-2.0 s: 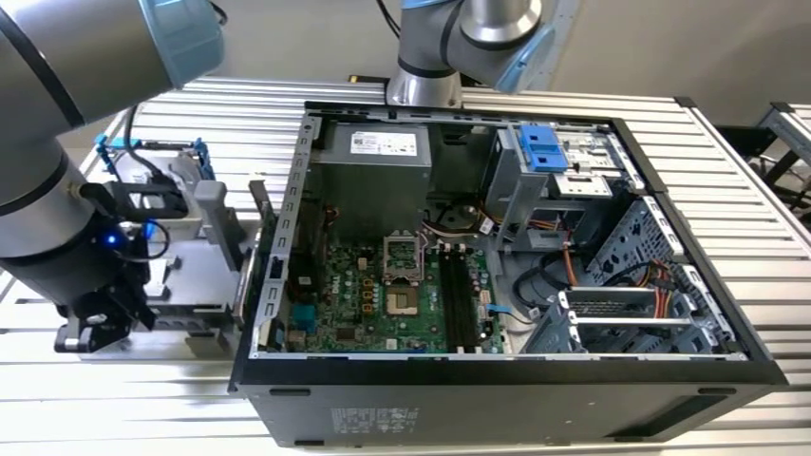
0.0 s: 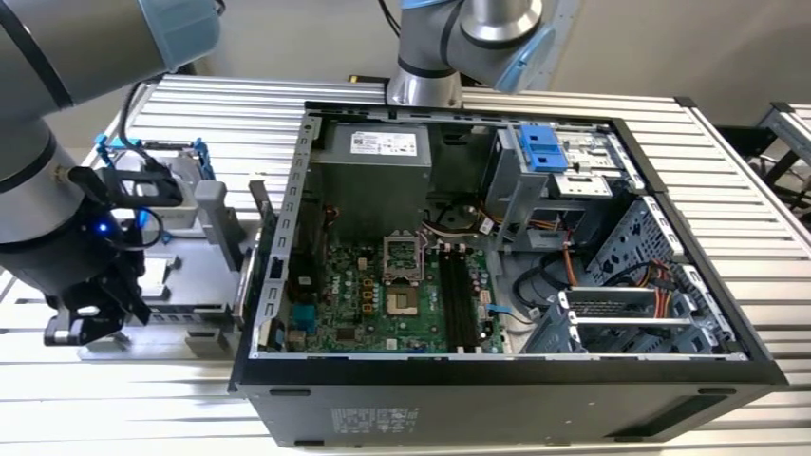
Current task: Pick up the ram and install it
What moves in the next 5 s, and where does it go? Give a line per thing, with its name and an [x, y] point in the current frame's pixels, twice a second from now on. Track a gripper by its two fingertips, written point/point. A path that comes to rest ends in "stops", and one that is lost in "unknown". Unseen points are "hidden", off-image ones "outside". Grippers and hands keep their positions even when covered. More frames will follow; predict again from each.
RAM stick: [134, 318] [132, 315] [130, 313] [128, 310] [125, 308] [122, 304] [118, 300] [115, 295] [112, 290] [108, 285] [102, 277]
gripper: [134, 318]/[134, 318] [131, 314]/[131, 314] [129, 311]/[129, 311] [127, 309]/[127, 309] [126, 307]/[126, 307] [122, 302]/[122, 302] [119, 298]/[119, 298] [114, 293]/[114, 293] [110, 288]/[110, 288] [105, 282]/[105, 282] [99, 274]/[99, 274]

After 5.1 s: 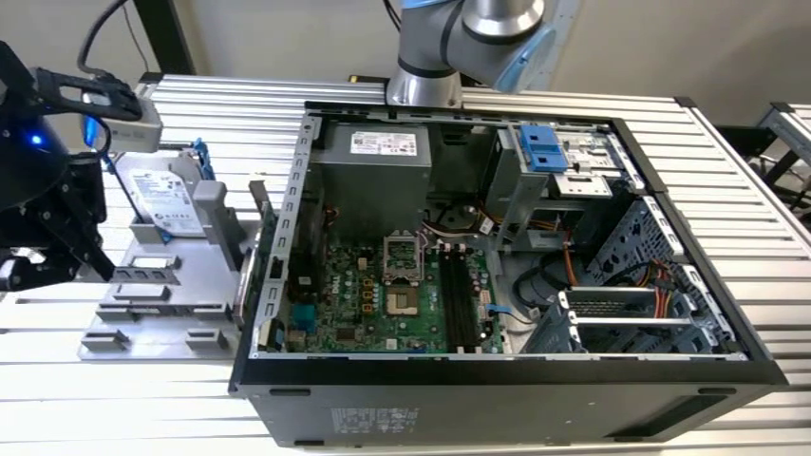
RAM stick: [101, 275] [96, 267] [90, 259] [85, 251] [81, 241] [78, 228] [79, 213] [81, 198] [83, 183] [84, 170] [84, 167]
gripper: [98, 273]/[98, 273] [92, 265]/[92, 265] [85, 257]/[85, 257] [80, 249]/[80, 249] [76, 239]/[76, 239] [75, 226]/[75, 226] [77, 212]/[77, 212] [81, 197]/[81, 197] [87, 182]/[87, 182] [91, 166]/[91, 166] [90, 164]/[90, 164]

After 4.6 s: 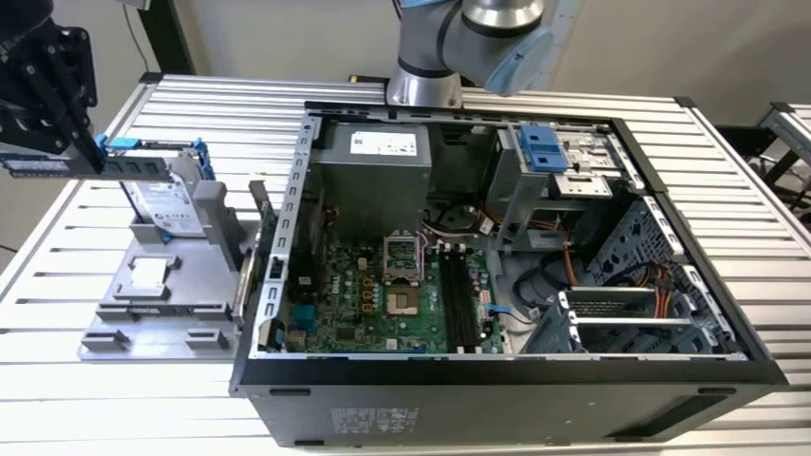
RAM stick: [84, 167] [84, 167] [84, 167] [87, 167] [100, 167] [114, 167] [132, 168] [151, 169] [169, 169] [188, 170] [207, 170]
gripper: [90, 164]/[90, 164] [90, 164]/[90, 164] [90, 164]/[90, 164] [93, 164]/[93, 164] [102, 164]/[102, 164] [120, 165]/[120, 165] [137, 165]/[137, 165] [158, 166]/[158, 166] [179, 167]/[179, 167] [197, 167]/[197, 167] [213, 168]/[213, 168]

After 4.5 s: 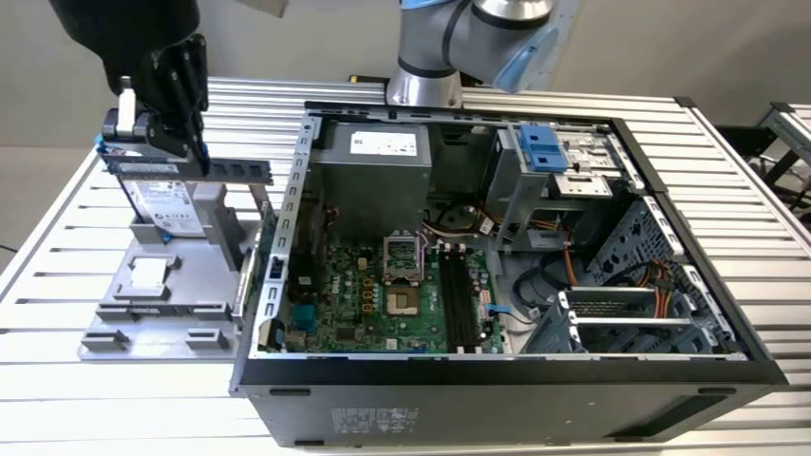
RAM stick: [188, 170] [207, 170] [227, 170] [247, 170] [265, 170] [280, 170] [296, 171] [314, 171] [330, 171] [345, 171] [355, 171]
gripper: [197, 167]/[197, 167] [213, 168]/[213, 168] [234, 168]/[234, 168] [255, 169]/[255, 169] [273, 169]/[273, 169] [289, 169]/[289, 169] [306, 170]/[306, 170] [322, 170]/[322, 170] [336, 171]/[336, 171] [350, 171]/[350, 171] [361, 171]/[361, 171]

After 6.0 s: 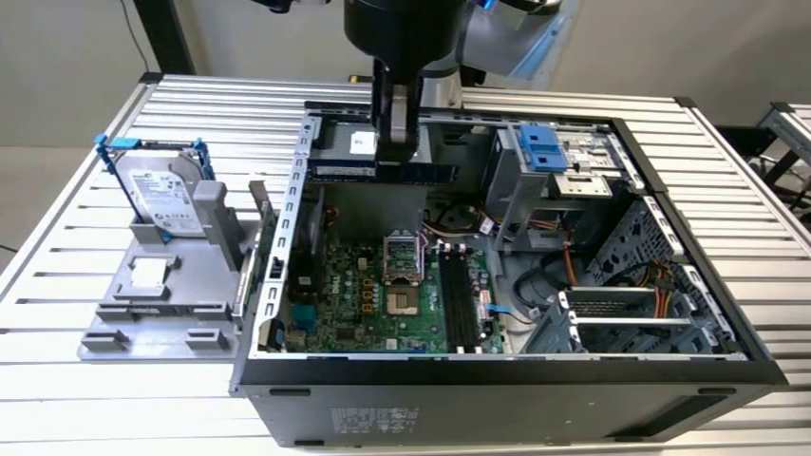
RAM stick: [383, 172] [397, 173] [411, 173] [425, 173] [439, 174] [457, 174] [476, 175] [491, 175] [498, 175] [504, 176] [508, 176]
gripper: [388, 172]/[388, 172] [400, 172]/[400, 172] [414, 173]/[414, 173] [428, 173]/[428, 173] [443, 173]/[443, 173] [461, 174]/[461, 174] [478, 174]/[478, 174] [494, 175]/[494, 175] [501, 175]/[501, 175] [505, 176]/[505, 176] [508, 177]/[508, 177]

